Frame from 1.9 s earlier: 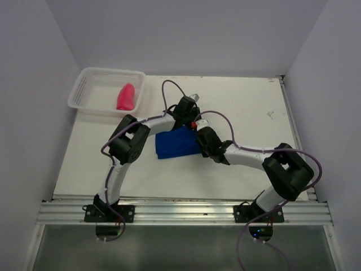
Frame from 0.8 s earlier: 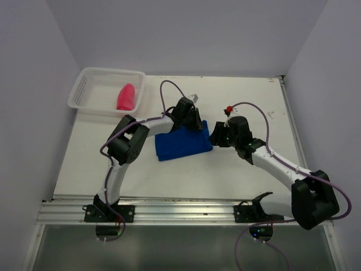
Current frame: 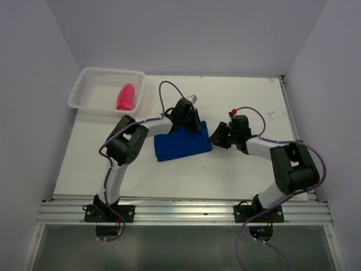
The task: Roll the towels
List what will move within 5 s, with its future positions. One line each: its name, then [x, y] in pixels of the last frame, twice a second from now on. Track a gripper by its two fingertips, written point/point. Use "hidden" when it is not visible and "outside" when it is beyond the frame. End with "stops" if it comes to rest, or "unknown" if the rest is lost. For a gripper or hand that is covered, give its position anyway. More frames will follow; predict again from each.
robot's left gripper: [202, 128]/[203, 128] [201, 128]/[202, 128] [200, 128]/[202, 128] [195, 120]/[199, 119] [195, 115]/[200, 114] [193, 116]/[197, 115] [192, 116]/[196, 114] [194, 117]/[198, 115] [198, 120]/[202, 119] [204, 125]/[207, 125] [204, 131]/[207, 130]

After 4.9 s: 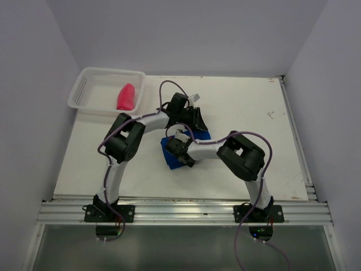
robot's left gripper: [204, 131]/[207, 130] [202, 131]/[206, 131] [201, 133]/[204, 132] [200, 133]/[203, 132] [200, 133]/[203, 133] [200, 133]/[203, 132] [199, 133]/[202, 133] [198, 133]/[201, 133] [197, 133]/[200, 132] [194, 127]/[197, 126] [194, 130]/[197, 129]
robot's right gripper: [209, 145]/[209, 144] [208, 145]/[209, 144] [210, 147]/[215, 142] [208, 146]/[217, 142] [214, 147]/[225, 147] [209, 147]/[219, 147] [210, 146]/[212, 146] [208, 150]/[209, 149] [205, 149]/[207, 149] [202, 152]/[203, 151] [198, 153]/[199, 151]

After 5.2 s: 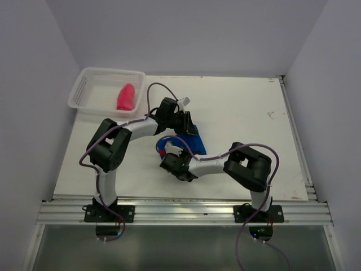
robot's left gripper: [195, 134]/[198, 134] [196, 135]/[199, 135] [199, 137]/[202, 137] [197, 141]/[200, 140] [197, 141]/[200, 140] [196, 141]/[199, 141] [195, 141]/[198, 141] [194, 142]/[197, 142] [193, 143]/[195, 143] [191, 142]/[194, 142] [186, 131]/[190, 131]
robot's right gripper: [198, 152]/[199, 151] [198, 152]/[199, 151] [198, 152]/[199, 151] [198, 153]/[200, 150] [201, 152]/[207, 146] [207, 146]/[220, 144] [200, 147]/[211, 149] [197, 151]/[207, 152] [195, 152]/[201, 153] [198, 153]/[200, 153] [200, 154]/[202, 153]

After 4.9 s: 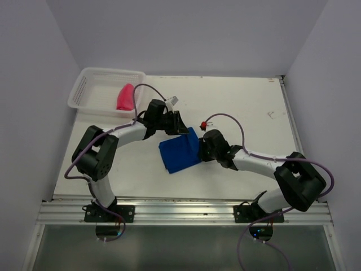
blue towel: [181, 152] [185, 153] [185, 154] [185, 154] [185, 154] [184, 155] [183, 155] [182, 156] [181, 157] [181, 159] [179, 161]
robot's left gripper: [186, 133]/[189, 132] [187, 130]/[190, 130] [187, 129]/[190, 129] [193, 131]/[196, 131] [193, 139]/[195, 139] [192, 141]/[194, 140] [190, 141]/[193, 141] [189, 143]/[191, 143] [188, 144]/[191, 144] [186, 138]/[189, 137] [183, 132]/[186, 132]
robot's right gripper: [199, 154]/[201, 154] [203, 151]/[206, 150] [199, 154]/[201, 152] [198, 154]/[199, 153] [197, 155]/[199, 153] [195, 158]/[202, 152] [196, 149]/[208, 146] [191, 155]/[203, 153] [194, 157]/[197, 157] [195, 158]/[197, 157] [189, 162]/[191, 161]

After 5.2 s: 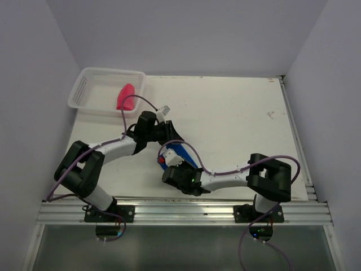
blue towel: [178, 162] [177, 163] [177, 164] [177, 165] [176, 166] [175, 166] [173, 167] [172, 168] [173, 169] stops
robot's left gripper: [181, 142]/[184, 141] [178, 154]/[181, 154] [177, 155]/[180, 155] [175, 157]/[178, 157] [173, 160]/[176, 159] [170, 155]/[173, 154] [172, 141]/[175, 140] [171, 146]/[174, 145] [166, 161]/[169, 160] [165, 163]/[168, 162] [164, 164]/[167, 163]
robot's right gripper: [187, 164]/[189, 162] [185, 167]/[191, 161] [184, 160]/[196, 153] [184, 166]/[195, 163] [182, 168]/[189, 167] [183, 169]/[187, 167] [182, 169]/[185, 166] [177, 175]/[179, 171] [176, 176]/[180, 171] [174, 176]/[184, 167] [173, 176]/[184, 169]

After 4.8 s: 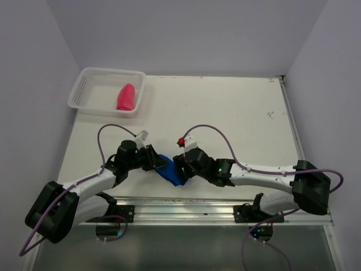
blue towel: [171, 170] [169, 171] [167, 172] [165, 171] [165, 167] [163, 164] [161, 164] [158, 163] [158, 165] [152, 153] [135, 117]
robot's left gripper: [165, 164]/[168, 163] [162, 165]/[165, 164] [160, 167]/[165, 165] [150, 160]/[166, 154] [146, 164]/[162, 156] [147, 167]/[162, 157] [147, 170]/[163, 160] [150, 168]/[163, 160] [155, 167]/[162, 164] [150, 161]/[157, 159] [122, 107]/[129, 103]
robot's right gripper: [175, 170]/[186, 164] [173, 179]/[185, 173] [172, 181]/[179, 177] [171, 180]/[177, 176] [168, 177]/[174, 173] [162, 175]/[168, 171] [160, 175]/[166, 171] [156, 177]/[163, 171] [156, 179]/[169, 169] [168, 174]/[183, 165] [181, 165]/[197, 158]

